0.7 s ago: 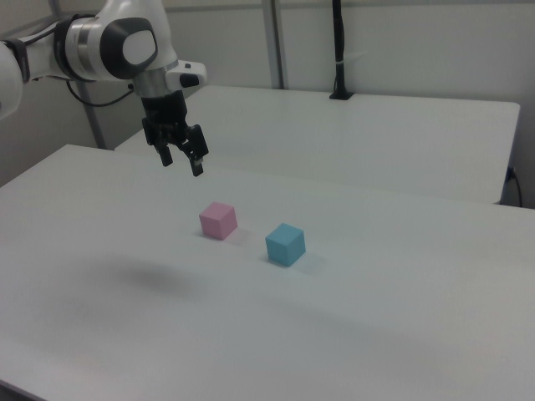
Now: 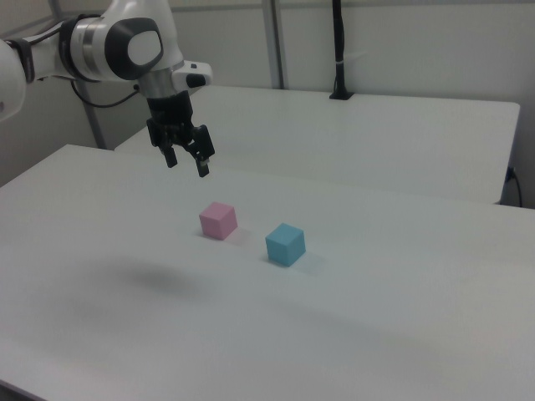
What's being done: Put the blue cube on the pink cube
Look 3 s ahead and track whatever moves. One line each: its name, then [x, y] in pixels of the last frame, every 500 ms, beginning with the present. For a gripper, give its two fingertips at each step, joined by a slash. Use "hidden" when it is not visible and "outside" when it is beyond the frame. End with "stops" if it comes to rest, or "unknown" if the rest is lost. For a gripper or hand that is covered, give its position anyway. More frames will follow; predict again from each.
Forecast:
blue cube: [286, 245] [286, 245] [285, 241] [282, 230] [278, 219] [225, 195] [215, 200]
gripper: [203, 174]/[174, 166] [244, 195]/[213, 186] [285, 234]/[254, 227] [300, 252]/[274, 245] [289, 226]/[270, 221] [235, 200]/[217, 196] [226, 203]/[201, 197]

